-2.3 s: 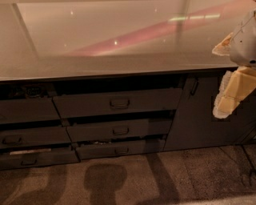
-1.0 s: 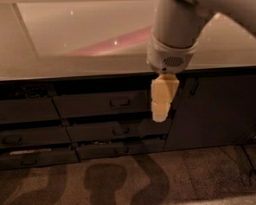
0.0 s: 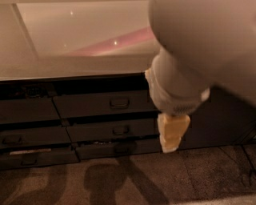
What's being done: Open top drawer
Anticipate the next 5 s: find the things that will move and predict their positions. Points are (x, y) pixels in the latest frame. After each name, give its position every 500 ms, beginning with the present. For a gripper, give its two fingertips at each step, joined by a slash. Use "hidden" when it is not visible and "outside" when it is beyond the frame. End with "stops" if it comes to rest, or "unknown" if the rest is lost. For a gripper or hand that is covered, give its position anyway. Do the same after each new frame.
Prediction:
robot gripper with yellow fingers: (146, 72)/(169, 151) (146, 74)/(170, 155) (146, 75)/(170, 156) (160, 78)/(178, 144) (168, 80)/(183, 139) (170, 82)/(185, 140) (167, 92)/(186, 160) (164, 95)/(185, 161) (171, 93)/(188, 151) (183, 88)/(193, 136) (181, 86)/(189, 129)

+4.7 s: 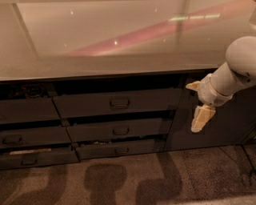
robot gripper with yellow fingers: (186, 86)/(195, 131) (178, 86)/(187, 128) (169, 86)/(178, 126) (163, 86)/(173, 124) (163, 88)/(175, 129) (162, 90)/(176, 134) (160, 90)/(173, 134) (169, 87)/(178, 127) (170, 85)/(178, 123) (166, 84)/(174, 121) (162, 83)/(171, 119)

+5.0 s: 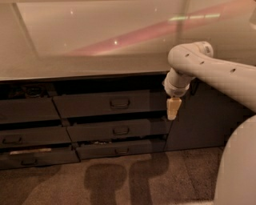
robot gripper with yellow fingers: (162, 83)/(171, 119) (154, 87)/(164, 123) (153, 88)/(163, 124) (152, 88)/(163, 124) (150, 88)/(163, 124) (153, 86)/(165, 121) (155, 83)/(167, 118) (158, 84)/(168, 119) (165, 86)/(173, 120) (165, 86)/(171, 118) (165, 86)/(169, 112)

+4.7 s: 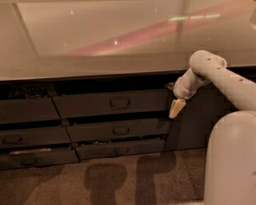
dark gray drawer with metal handle: (118, 102) (118, 103) (118, 103) (118, 105) (118, 105) (118, 106) (118, 106) (118, 108) stops
robot gripper with yellow fingers: (165, 86)/(171, 117) (165, 87)/(168, 109) (164, 88)/(166, 101) (164, 90)/(166, 102) (164, 91)/(166, 102) (165, 92)/(167, 104) (165, 93)/(167, 105) (166, 94)/(168, 106) (167, 95)/(169, 107) stops

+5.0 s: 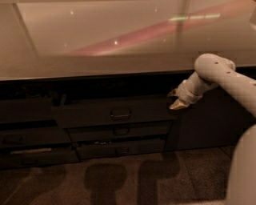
robot gripper with yellow fingers: (168, 96)/(170, 108) (169, 97)/(171, 109) (169, 98)/(172, 110) (169, 98)/(172, 110) (170, 98)/(173, 109) (170, 98)/(173, 109) (170, 99)/(173, 110) (170, 100)/(173, 110) (170, 100)/(173, 111) (170, 101)/(173, 113) (170, 102)/(174, 114)

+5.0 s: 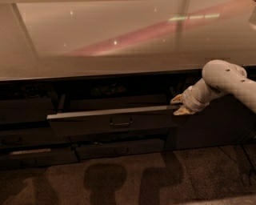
robot gripper with yellow fingers: (170, 102)/(174, 114) (170, 102)/(174, 113) (170, 102)/(174, 113) (170, 103)/(174, 114) (171, 105)/(174, 116) (171, 105)/(174, 114) (171, 102)/(174, 107) (172, 98)/(173, 101) (172, 99)/(173, 102) (167, 100)/(168, 103) (157, 102)/(159, 105)

